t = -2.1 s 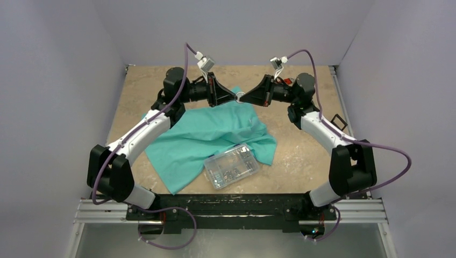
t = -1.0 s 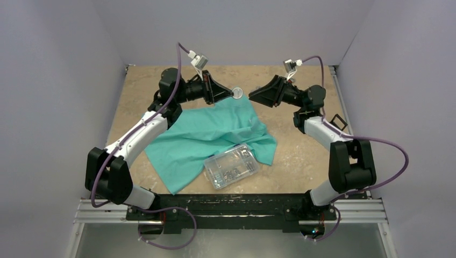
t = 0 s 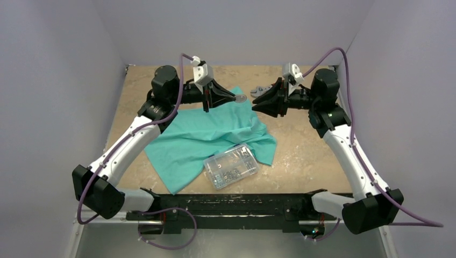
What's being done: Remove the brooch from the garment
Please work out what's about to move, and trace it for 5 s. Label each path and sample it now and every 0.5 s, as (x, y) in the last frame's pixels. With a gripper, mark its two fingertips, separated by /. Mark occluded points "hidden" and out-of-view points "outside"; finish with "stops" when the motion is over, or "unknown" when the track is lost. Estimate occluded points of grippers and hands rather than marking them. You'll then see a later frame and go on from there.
small round brooch: (241, 98) (244, 101) (245, 102) (245, 102) (253, 102) (293, 104) hidden hidden hidden hidden hidden
robot's left gripper: (236, 97)/(236, 97) (240, 100)/(240, 100) (240, 100)/(240, 100) (240, 100)/(240, 100) (229, 84)/(237, 100) (209, 88)/(224, 96) (200, 98)/(217, 104) (197, 102)/(214, 109) stops
robot's right gripper: (252, 107)/(253, 102) (251, 100)/(251, 96) (250, 102)/(250, 99) (249, 101)/(249, 101) (255, 99)/(255, 99) (294, 102)/(294, 102) (319, 122)/(319, 122) (329, 126)/(329, 126) (330, 125)/(330, 125) (332, 127)/(332, 127) (334, 126)/(334, 126)

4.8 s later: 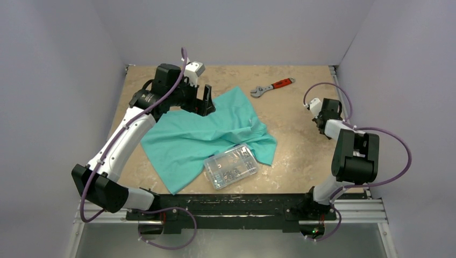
teal t-shirt: (207, 138) (207, 138) (207, 138) (207, 138) (207, 138) (207, 138) (207, 138) (207, 137) (207, 133) (206, 129) (205, 127)
robot's left gripper: (197, 102)/(215, 109) (197, 102)/(215, 109) (197, 102)/(215, 109) (199, 103)/(216, 109) (199, 104)/(215, 111) (195, 109)/(211, 119) (187, 114)/(203, 124) (176, 111)/(193, 119) (164, 104)/(182, 112) (141, 106)/(161, 110) (129, 109)/(150, 112)
robot's right gripper: (333, 128)/(333, 128) (334, 126)/(334, 126) (331, 131)/(334, 128) (327, 129)/(333, 126) (320, 114)/(332, 107) (283, 100)/(296, 91) (252, 100)/(262, 91) (241, 106)/(250, 98) (239, 91)/(241, 89) (229, 80)/(230, 78) (222, 75)/(224, 71)

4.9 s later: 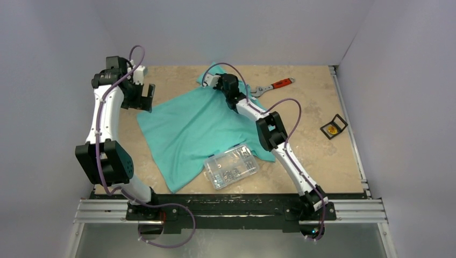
robot's left gripper: (130, 109)/(151, 111) (125, 104)/(145, 110) (130, 102)/(146, 112) (130, 101)/(144, 113) (124, 99)/(138, 111) (123, 98)/(137, 111) (125, 101)/(140, 113) (125, 92)/(144, 101) (134, 96)/(153, 101) (138, 101)/(157, 105) (142, 99)/(162, 101)
robot's right gripper: (223, 75)/(224, 73) (218, 72)/(227, 59) (231, 73)/(243, 56) (244, 130)/(252, 115) (256, 140)/(264, 127) (260, 134)/(268, 120) (262, 130)/(270, 116) (263, 127)/(271, 112) (263, 141)/(271, 128) (264, 142)/(273, 129) (274, 106)/(289, 95)

